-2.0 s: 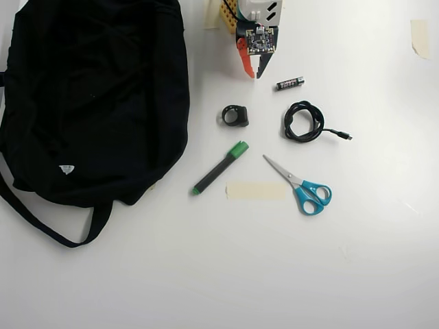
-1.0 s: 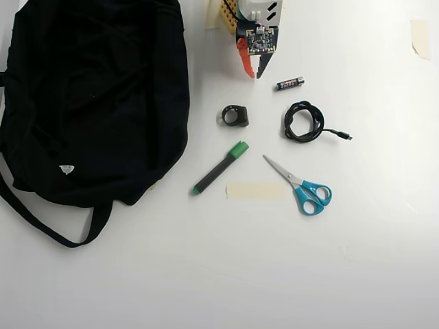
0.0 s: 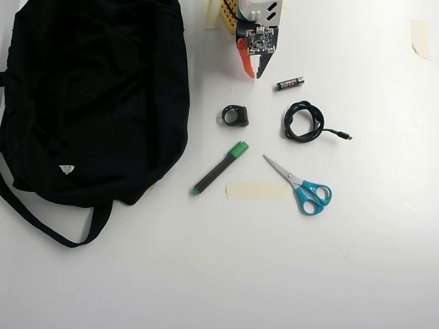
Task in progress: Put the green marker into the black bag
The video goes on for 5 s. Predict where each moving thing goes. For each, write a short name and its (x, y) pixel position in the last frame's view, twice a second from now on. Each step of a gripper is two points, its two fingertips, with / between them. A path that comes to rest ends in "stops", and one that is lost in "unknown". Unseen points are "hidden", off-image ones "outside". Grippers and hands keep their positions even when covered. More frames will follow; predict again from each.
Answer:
gripper: (257, 78)/(257, 78) (259, 83)/(259, 83) (265, 99)/(265, 99) (275, 103)/(275, 103) (282, 122)/(282, 122) (293, 168)/(293, 168) (295, 209)/(295, 209) (290, 209)/(290, 209) (279, 194)/(279, 194) (270, 154)/(270, 154) (259, 124)/(259, 124)

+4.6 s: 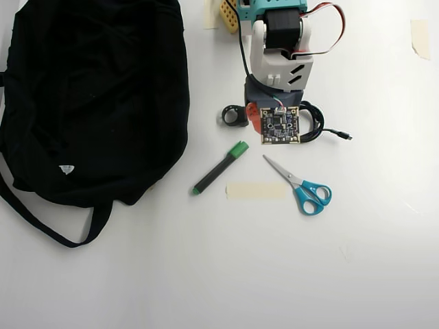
gripper: (269, 146)/(269, 146) (260, 124)/(260, 124) (259, 120)/(259, 120) (257, 121)/(247, 127) (259, 136)/(240, 145) (257, 160)/(236, 169) (246, 175)/(221, 182) (240, 175)/(218, 181) (236, 178)/(213, 183) (234, 184)/(212, 189) (232, 184)/(214, 188)

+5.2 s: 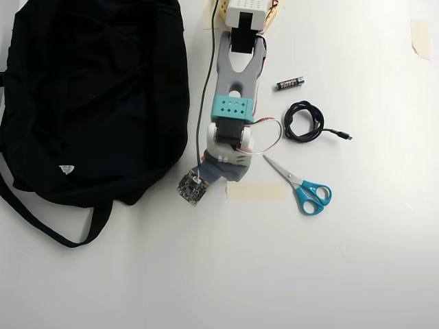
green marker: hidden hidden hidden hidden (228, 174) (228, 174) (229, 171) (232, 165) hidden hidden hidden
gripper: (230, 184)/(217, 187) (231, 184)/(220, 186) (231, 182)/(221, 184) (231, 179)/(221, 181) (232, 178)/(225, 180) (233, 178)/(229, 179) (233, 176)/(229, 177) (237, 171)/(232, 172) (236, 173)/(232, 174) (241, 171)/(237, 173) (242, 158)/(238, 160)

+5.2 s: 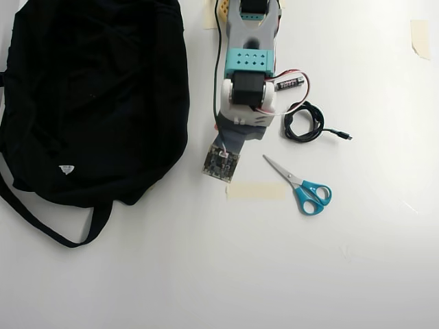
green marker: hidden hidden (215, 67) (147, 57) (104, 59) (106, 65) stops
gripper: (244, 145)/(239, 147) (247, 110)/(242, 112) (216, 85)/(211, 85) (145, 65)/(141, 63) (88, 57)/(85, 54) (109, 95)/(83, 81) (184, 103)/(184, 103) (223, 78)/(223, 78) (242, 85)/(242, 85) (240, 87)/(239, 87) (241, 80)/(241, 80)

